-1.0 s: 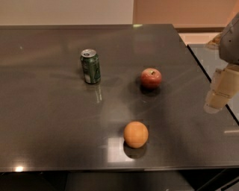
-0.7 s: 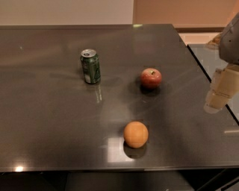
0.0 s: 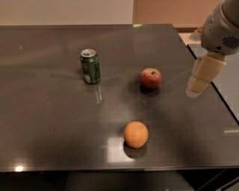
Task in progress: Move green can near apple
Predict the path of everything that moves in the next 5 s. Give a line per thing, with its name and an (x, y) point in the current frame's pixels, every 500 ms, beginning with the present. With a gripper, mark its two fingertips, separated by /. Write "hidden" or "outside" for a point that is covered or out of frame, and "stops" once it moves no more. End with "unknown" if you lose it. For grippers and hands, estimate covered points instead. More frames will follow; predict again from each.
green soda can: (91, 66) (91, 66) (91, 66) (91, 66) (91, 66) (91, 66) (91, 66) (91, 66) (90, 68) (94, 67) (103, 66)
robot gripper: (191, 94)/(192, 37) (170, 79)/(174, 29) (148, 71)/(156, 25) (127, 67)/(138, 26) (109, 69)/(120, 29) (94, 71)/(105, 33) (84, 73)/(96, 37) (82, 75)/(93, 40) (84, 70)/(89, 57) (88, 69)/(93, 58) (98, 67)/(103, 56)

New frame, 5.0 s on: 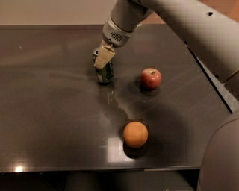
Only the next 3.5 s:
green soda can: (103, 66) (113, 65) (120, 65) (124, 66) (129, 66) (131, 66) (132, 65) (133, 65)
robot gripper: (98, 67)/(103, 56) (108, 66)/(114, 56) (115, 65)/(120, 56) (120, 66)/(125, 56) (124, 66)/(130, 56) (124, 67)/(131, 53) (124, 69)/(133, 50) (124, 70)/(134, 48)

